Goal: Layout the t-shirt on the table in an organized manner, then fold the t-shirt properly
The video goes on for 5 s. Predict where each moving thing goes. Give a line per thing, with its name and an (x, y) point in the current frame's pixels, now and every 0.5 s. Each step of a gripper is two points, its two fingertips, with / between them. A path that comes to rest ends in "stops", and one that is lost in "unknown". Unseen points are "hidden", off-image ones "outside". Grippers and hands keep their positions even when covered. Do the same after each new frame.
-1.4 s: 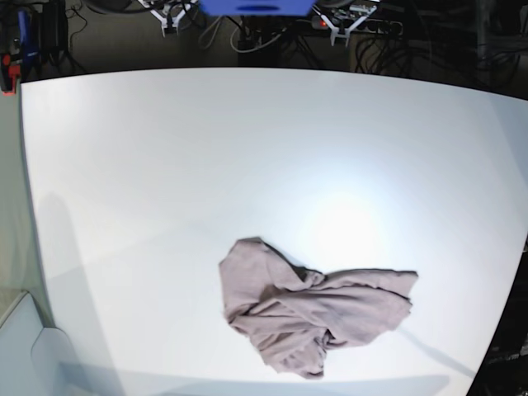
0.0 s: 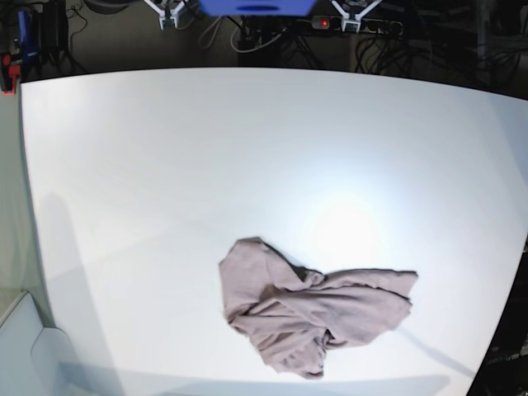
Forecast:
mauve t-shirt: (308, 307) (308, 307) (308, 307) (308, 307) (308, 307) (308, 307) (295, 294) (275, 272) (257, 253) stops
robot's left gripper: outside outside (399, 35)/(399, 35) (449, 88)/(449, 88) (460, 105)/(460, 105) (472, 109)/(472, 109) (473, 118)/(473, 118) (474, 127)/(474, 127) (460, 174)/(459, 174) (425, 216)/(414, 222) (385, 231)/(373, 235)
robot's right gripper: outside outside (120, 40)/(119, 40) (167, 136)/(159, 137) (254, 247)/(225, 254) (260, 257)/(237, 263) (250, 251)/(249, 251) (205, 259)/(203, 260) (136, 205)/(134, 205) (136, 199)/(134, 199) (140, 190)/(138, 190)

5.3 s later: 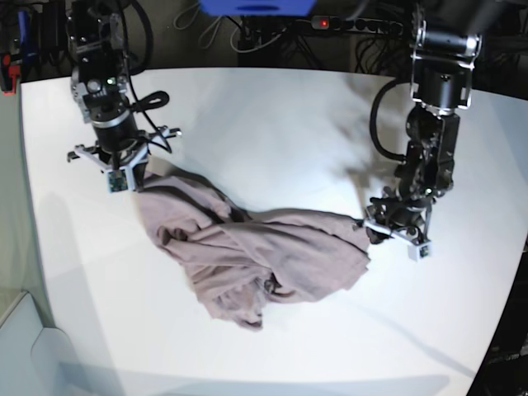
mauve t-shirt: (256, 250) (265, 235) (273, 219) (274, 207) (247, 205) (250, 206) (251, 207) (251, 207) (251, 207) (254, 219) (268, 247)
robot's left gripper: (382, 234)/(369, 238) (358, 229)/(357, 229) (469, 242)/(468, 243) (477, 179)/(477, 180) (490, 164)/(489, 165) (487, 156)/(486, 157) (487, 152)/(486, 153) (488, 160)/(487, 160) (488, 159)/(487, 160) (489, 163)/(488, 164) (526, 198)/(525, 199)
robot's right gripper: (140, 189)/(138, 189) (140, 188)/(138, 189) (84, 230)/(82, 230) (49, 220)/(47, 219) (29, 253)/(27, 252) (61, 291)/(51, 287) (122, 199)/(94, 194) (192, 170)/(164, 169) (176, 171)/(174, 171) (92, 266)/(90, 265) (72, 361)/(70, 361)

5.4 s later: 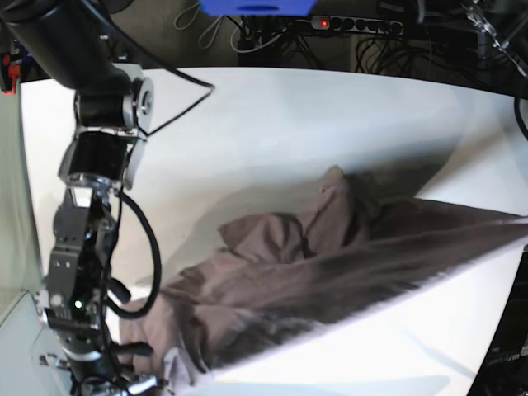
mauve t-shirt: (309, 276) (330, 319) (303, 254) (293, 198) (283, 189) (280, 190) (280, 190) (280, 191) (276, 226) (272, 219) (272, 220)
robot's left gripper: outside outside outside (454, 113)/(454, 114) (450, 106)/(450, 107) (450, 110)/(450, 111) (450, 110)/(450, 111) (449, 110)/(449, 112) (449, 110)/(449, 111) (449, 107)/(449, 108) (451, 112)/(450, 113)
robot's right gripper: outside outside (75, 358)/(72, 358) (62, 304)/(60, 304) (55, 249)/(31, 248) (193, 277)/(165, 292) (317, 240)/(296, 259) (307, 232)/(307, 233) (308, 339)/(306, 340) (336, 286)/(335, 287) (278, 332)/(243, 345)

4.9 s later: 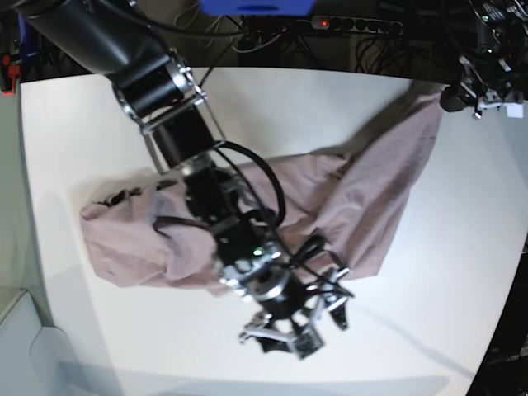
mauve t-shirt: (272, 219) (272, 220) (272, 220) (273, 219) (276, 211) (287, 207) (295, 215) (303, 217) stops
robot's left gripper: (449, 108)/(448, 109) (456, 135)/(456, 136) (456, 145)/(456, 146) (456, 144)/(456, 145) (475, 147)/(474, 148) (495, 173)/(494, 174) (497, 168)/(497, 169) (518, 166)/(518, 167) (518, 169)/(518, 170) (520, 169)/(520, 170) outside
robot's right gripper: (345, 323)/(313, 343) (129, 239)/(96, 238) (140, 178)/(108, 177) (130, 204)/(114, 202) (53, 228)/(52, 228) (109, 303)/(108, 303) (197, 326)/(190, 328) (145, 263)/(125, 270) (166, 222)/(146, 231) (126, 255)/(125, 255) (31, 261)/(30, 261)

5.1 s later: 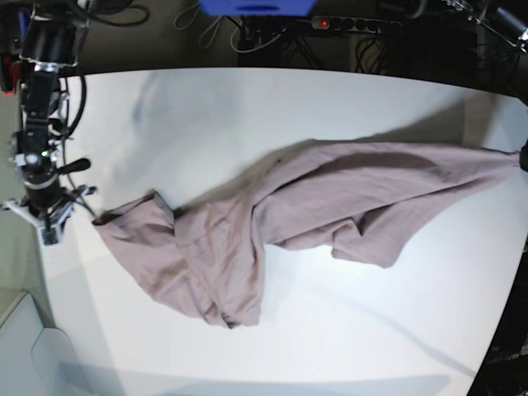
mauve t-shirt: (302, 219) (302, 219) (302, 219) (243, 181) (221, 191) (230, 172) (227, 172) (237, 167) (237, 167) (237, 167) (241, 181)
robot's left gripper: (526, 168)/(526, 169) (526, 168)/(526, 169) (526, 168)/(526, 169) (526, 168)/(526, 169) outside (518, 153)/(518, 153) (517, 158)/(517, 158) stops
robot's right gripper: (58, 239)/(57, 239) (133, 240)/(104, 247) (108, 230)/(107, 230) (30, 222)/(29, 222) (2, 222)/(2, 222) (32, 153)/(31, 153) (20, 158)/(9, 156) (40, 213)/(11, 207) (156, 271)/(124, 274) (178, 262)/(147, 266) (165, 272)/(163, 272)

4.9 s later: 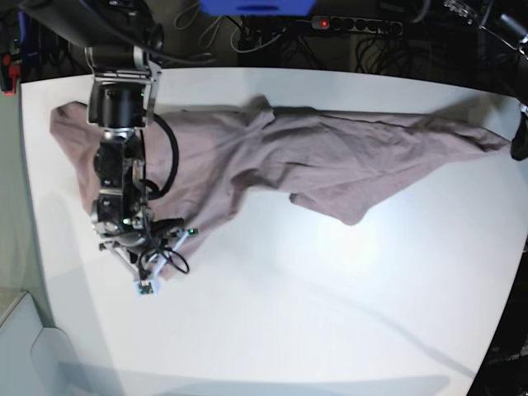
mauve t-shirt: (237, 167) (256, 235) (307, 275) (261, 241) (254, 210) (254, 208) (250, 206) (233, 198) (223, 193) stops
robot's left gripper: (518, 158)/(518, 159) (520, 160)/(520, 161) outside (515, 181)/(515, 182) (492, 149)/(492, 150) (483, 146)/(483, 146) (492, 165)/(492, 165) (499, 171)/(499, 172) (461, 134)/(461, 135) (458, 132)/(458, 132) (433, 237)/(433, 251)
robot's right gripper: (167, 258)/(163, 259) (161, 377)/(159, 377) outside (60, 278)/(59, 279) (80, 201)/(68, 204) (51, 186)/(20, 186) (151, 140)/(151, 141) (99, 119)/(99, 119) (76, 99)/(76, 99) (68, 115)/(67, 115) (47, 129)/(47, 129)

